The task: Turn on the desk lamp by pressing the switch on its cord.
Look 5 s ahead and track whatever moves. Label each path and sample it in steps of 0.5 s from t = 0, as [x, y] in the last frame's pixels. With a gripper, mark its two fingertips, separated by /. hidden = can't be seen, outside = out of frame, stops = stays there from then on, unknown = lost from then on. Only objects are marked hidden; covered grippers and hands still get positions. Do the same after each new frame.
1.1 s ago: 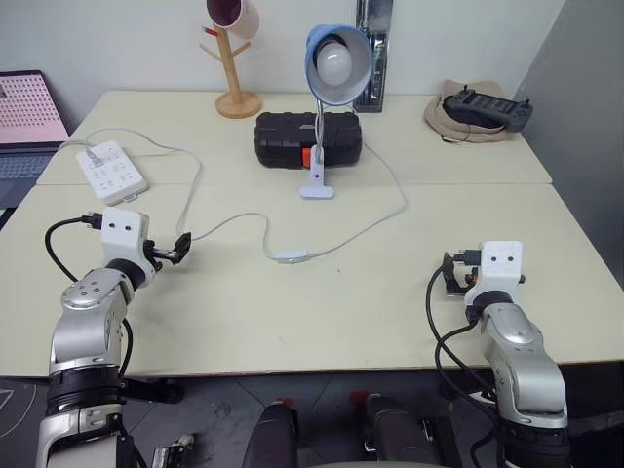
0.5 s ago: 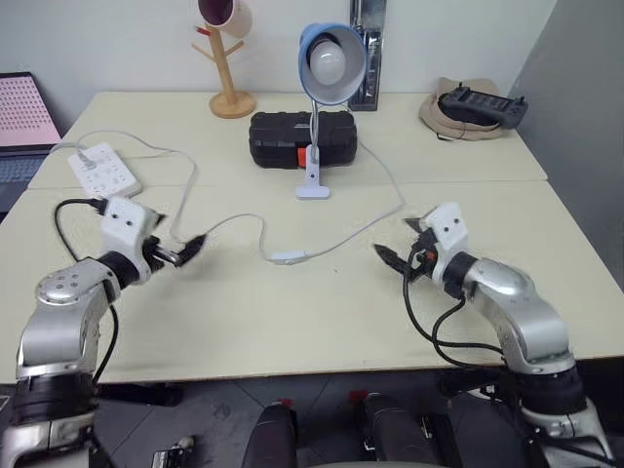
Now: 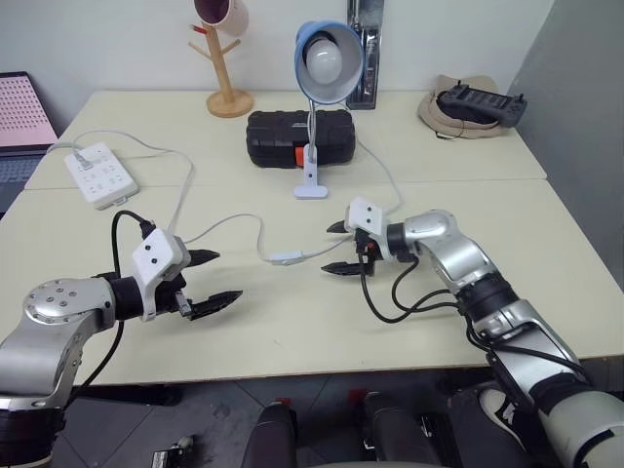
white lamp cord switch: [287, 257] [284, 258] [284, 255] [311, 224] [347, 200] [356, 202] [360, 203] [360, 203] [364, 203] [359, 209] [355, 243]
left gripper: [243, 292]/[220, 254] [236, 298]/[211, 262] [238, 297]/[212, 261] [268, 276]/[245, 253] [330, 230]/[318, 224] [356, 205]/[351, 203] [361, 196]/[356, 194] [358, 193]/[353, 192] [358, 191]/[353, 189] [306, 214]/[299, 213] [283, 272]/[263, 234]
right gripper: [321, 268]/[326, 230] [296, 273]/[299, 240] [292, 268]/[295, 247] [315, 234]/[320, 227] [351, 216]/[356, 212] [360, 219]/[365, 216] [364, 220]/[369, 217] [362, 220]/[367, 217] [366, 220]/[371, 216] [361, 225]/[366, 220] [360, 252]/[365, 242]

